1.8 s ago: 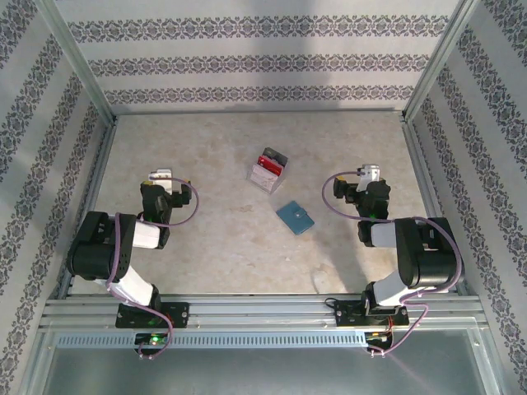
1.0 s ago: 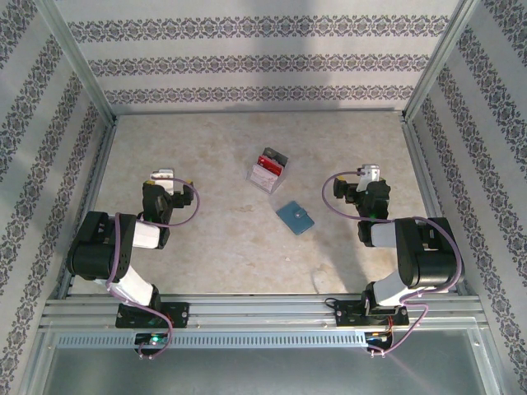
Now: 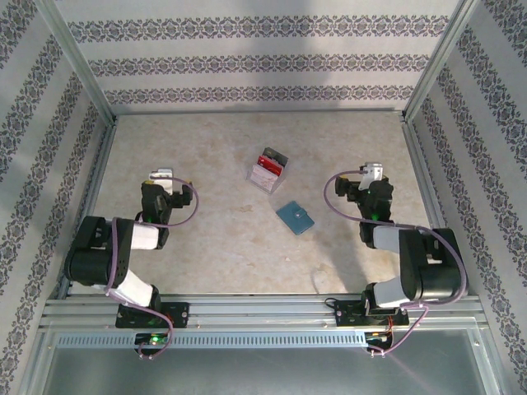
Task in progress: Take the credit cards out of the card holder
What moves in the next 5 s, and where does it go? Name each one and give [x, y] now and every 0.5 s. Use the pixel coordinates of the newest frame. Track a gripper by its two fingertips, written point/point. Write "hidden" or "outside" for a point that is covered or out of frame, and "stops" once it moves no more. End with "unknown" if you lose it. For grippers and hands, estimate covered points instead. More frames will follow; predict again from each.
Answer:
blue card holder wallet: [295, 217] [295, 217] [295, 217] [295, 217] [295, 217] [295, 217] [296, 217] [299, 216] [300, 214] [298, 209] [290, 202]
robot's left gripper: [157, 178]/[186, 179] [142, 170]/[171, 162] [190, 199]/[215, 190] [239, 213]/[260, 209] [272, 217]/[289, 214] [279, 221]/[295, 219] [285, 220]/[300, 218] [289, 214]/[301, 212] [290, 213]/[296, 213] [297, 206]/[297, 206] [282, 194]/[282, 194]
robot's right gripper: [343, 174]/[371, 174] [352, 168]/[381, 172] [332, 195]/[354, 199] [320, 204]/[334, 208] [313, 213]/[322, 216] [311, 213]/[317, 215] [308, 215]/[313, 217] [305, 217]/[309, 219] [304, 217]/[308, 219] [308, 214]/[313, 216] [311, 193]/[320, 195]

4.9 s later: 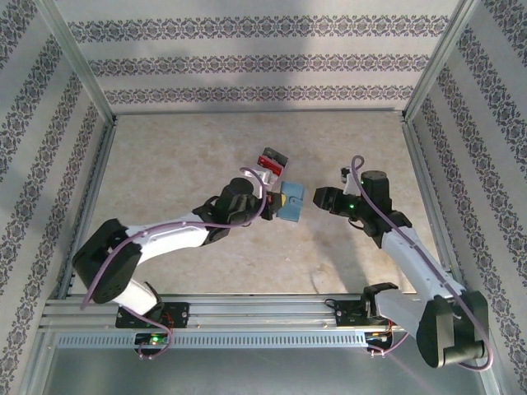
blue card holder wallet: [291, 202] [286, 201] [284, 199] [286, 197] [288, 198] [289, 198] [285, 195] [280, 192] [275, 191] [272, 192] [272, 193]
robot's left gripper: [285, 196]/[285, 196] [278, 195]/[278, 195] [276, 194]/[276, 194] [280, 190]/[280, 190] [282, 192]/[282, 192] [282, 191]/[287, 194] [260, 189]/[270, 195] [269, 199]/[274, 204] [275, 202]/[276, 202] [263, 200]/[264, 201] [259, 195]/[261, 196]
robot's right gripper: [312, 195]/[320, 197] [303, 185]/[312, 185] [292, 185]/[299, 183] [302, 186]/[311, 183] [293, 187]/[299, 186] [288, 186]/[291, 186] [285, 182]/[286, 181] [278, 180]/[279, 179] [278, 179]/[278, 177] [295, 172]/[302, 172] [275, 194]/[287, 193]

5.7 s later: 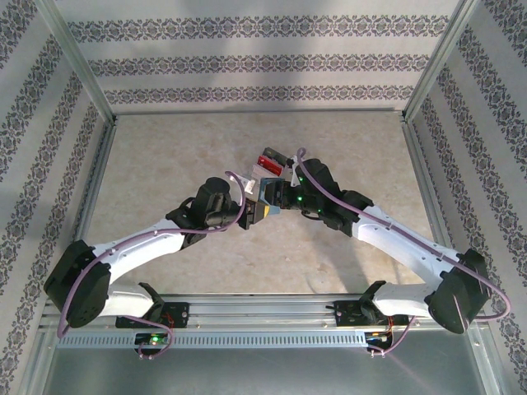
robot's right gripper: [265, 192]/[275, 192] [269, 190]/[279, 191] [269, 193]/[280, 194] [270, 194]/[279, 194] [272, 193]/[279, 193] [279, 193]/[279, 193] [294, 192]/[301, 193] [286, 192]/[300, 187] [281, 196]/[290, 188] [281, 198]/[286, 193] [282, 195]/[282, 194]

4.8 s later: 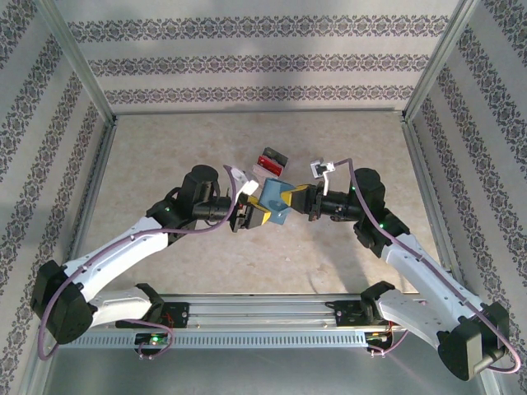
blue card holder wallet: [274, 201] [271, 201] [270, 197] [274, 195] [271, 190] [270, 189] [269, 188] [270, 188] [271, 188] stops
robot's left gripper: [268, 208]/[271, 214] [267, 194]/[278, 207] [271, 195]/[278, 204] [273, 198]/[274, 200] [270, 193]/[271, 195] [267, 190]/[269, 192] [267, 191]/[269, 193] [269, 191]/[269, 193] [271, 191]/[271, 193] [265, 194]/[272, 200] [264, 200]/[274, 205]

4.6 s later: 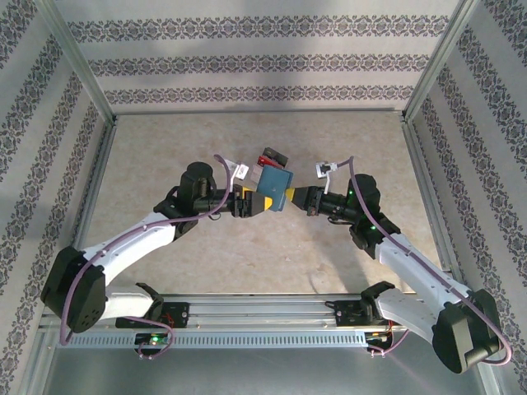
robot's left gripper: [265, 196]/[272, 202] [264, 200]/[275, 206] [263, 200]/[277, 207] [263, 197]/[277, 205] [264, 200]/[279, 208] [267, 200]/[282, 207] [272, 203]/[282, 207] stops

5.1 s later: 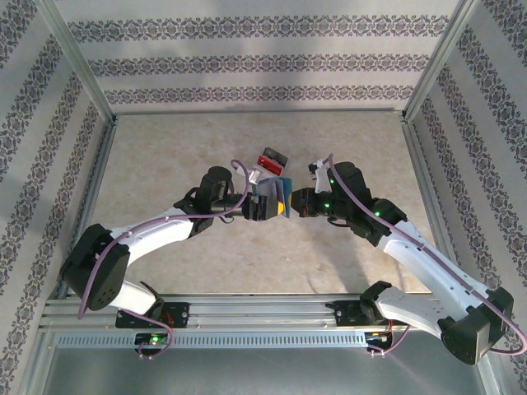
blue card holder wallet: [274, 197] [273, 197] [273, 197] [271, 201] [270, 199] [269, 197] [268, 194] [267, 193] [266, 213] [268, 219] [266, 222]
robot's left gripper: [273, 203]/[284, 207] [275, 203]/[281, 206] [275, 203]/[278, 205] [273, 205]/[276, 206] [271, 201]/[272, 201] [268, 197]/[269, 197] [256, 190]/[258, 191] [254, 191]/[255, 192] [256, 214]/[257, 214] [259, 220]/[260, 220] [258, 225]/[261, 224]
robot's right gripper: [289, 199]/[290, 199] [288, 199]/[289, 199] [280, 198]/[291, 197] [270, 200]/[290, 196] [271, 198]/[292, 195] [270, 193]/[294, 191] [296, 190]/[317, 191] [282, 186]/[288, 186] [269, 206]/[277, 206] [278, 224]/[286, 225] [274, 225]/[280, 226]

